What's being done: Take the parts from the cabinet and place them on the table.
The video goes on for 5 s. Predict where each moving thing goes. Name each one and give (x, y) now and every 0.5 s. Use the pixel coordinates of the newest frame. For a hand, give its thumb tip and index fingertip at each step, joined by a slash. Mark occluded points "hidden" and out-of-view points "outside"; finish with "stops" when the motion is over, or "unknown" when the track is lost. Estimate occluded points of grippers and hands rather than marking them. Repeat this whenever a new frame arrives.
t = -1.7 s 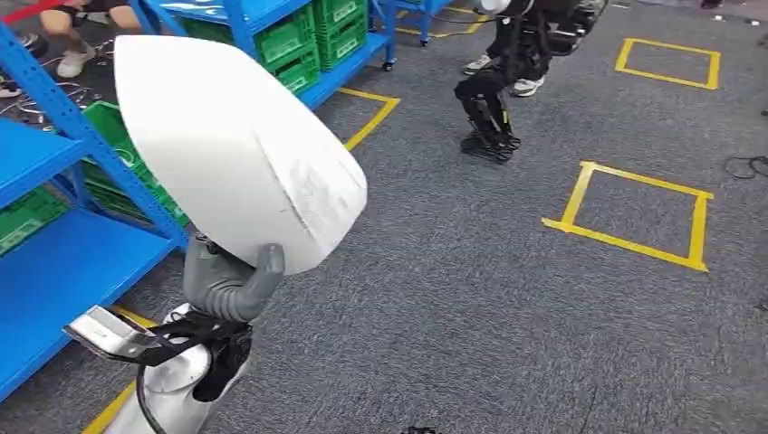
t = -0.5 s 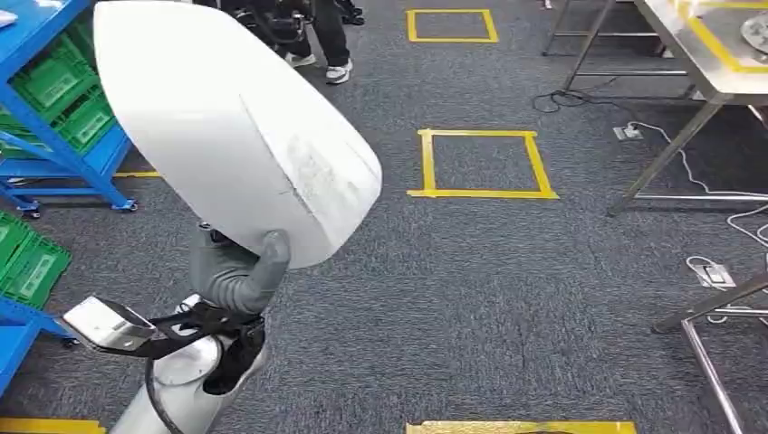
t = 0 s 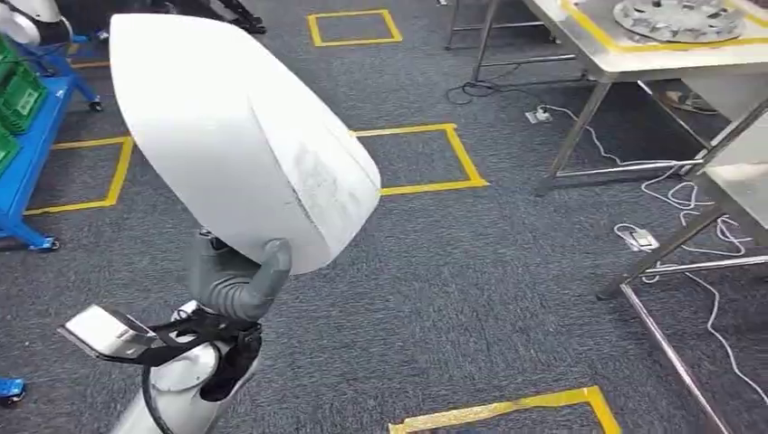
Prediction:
left robot hand: (280, 243)/(221, 180) (277, 240)/(220, 179) (277, 243)/(218, 181) (276, 246)/(216, 182) (275, 247)/(215, 182) (275, 247)/(215, 182) (275, 248)/(215, 183) (274, 245)/(215, 181) (276, 246)/(218, 181) (269, 240)/(220, 178) (264, 240)/(220, 177)

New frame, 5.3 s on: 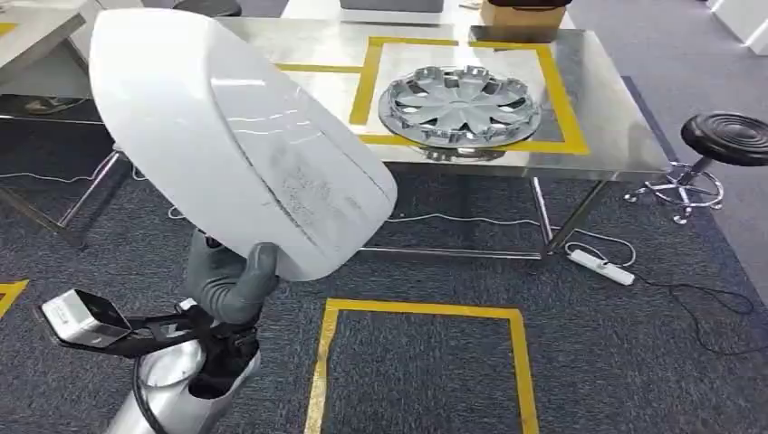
white side mirror cover: (236, 144) (248, 147) (228, 149) (248, 151) (247, 152) (246, 152) (241, 151) (234, 149) (226, 147) (233, 148) (265, 151)
left robot hand: (265, 247)/(220, 181) (266, 249)/(224, 182) (258, 248)/(212, 183) (265, 251)/(223, 185) (266, 251)/(223, 185) (266, 252)/(222, 186) (265, 251)/(219, 186) (263, 250)/(215, 185) (261, 248)/(211, 185) (263, 251)/(216, 187) (283, 229)/(241, 175)

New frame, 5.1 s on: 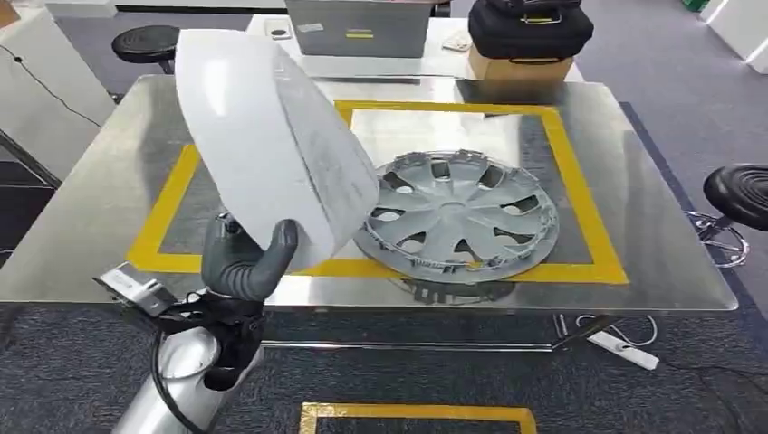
white side mirror cover: (272, 151) (360, 111) (336, 139) (306, 164) (266, 184) (241, 197) (238, 200) (246, 198) (237, 198) (245, 197) (246, 197)
left robot hand: (288, 223)/(247, 171) (354, 183)/(319, 146) (327, 179)/(309, 149) (298, 184)/(291, 160) (267, 204)/(258, 181) (248, 221)/(241, 199) (240, 230)/(236, 202) (237, 231)/(233, 184) (230, 215)/(219, 159) (174, 167)/(188, 123) (139, 195)/(175, 117)

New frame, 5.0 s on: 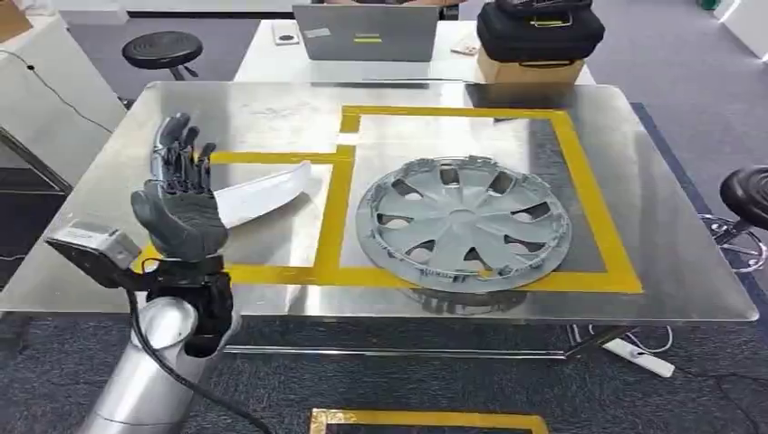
white side mirror cover: (246, 197) (246, 198) (241, 195) (245, 194) (240, 181) (248, 162) (250, 142) (256, 123) (258, 109) (269, 95) (258, 94)
left robot hand: (139, 195)/(175, 117) (35, 277)/(126, 168) (55, 301)/(166, 181) (82, 303)/(180, 182) (178, 319)/(194, 185) (230, 315)/(198, 185) (233, 313)/(201, 186) (229, 311)/(196, 187) (233, 306)/(230, 221) (242, 300)/(289, 277) (215, 403)/(263, 410)

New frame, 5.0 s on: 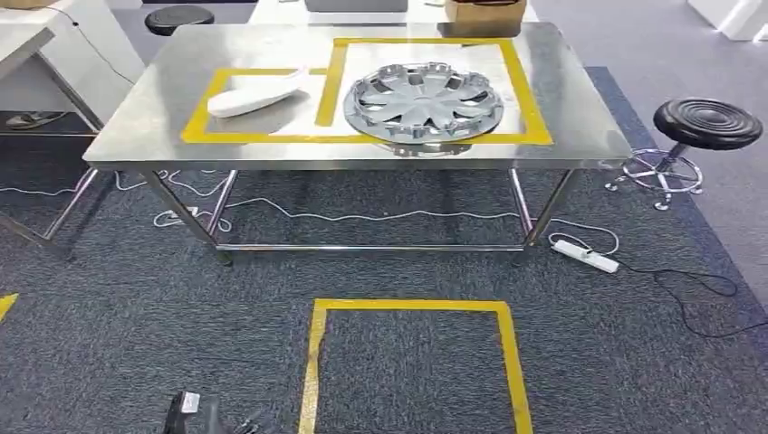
white side mirror cover: (258, 94) (270, 90) (287, 88) (351, 82) (417, 81) (493, 86) (570, 92) (678, 120) (755, 142) hidden hidden
robot's left hand: (245, 402) outside outside outside outside outside outside outside outside outside outside

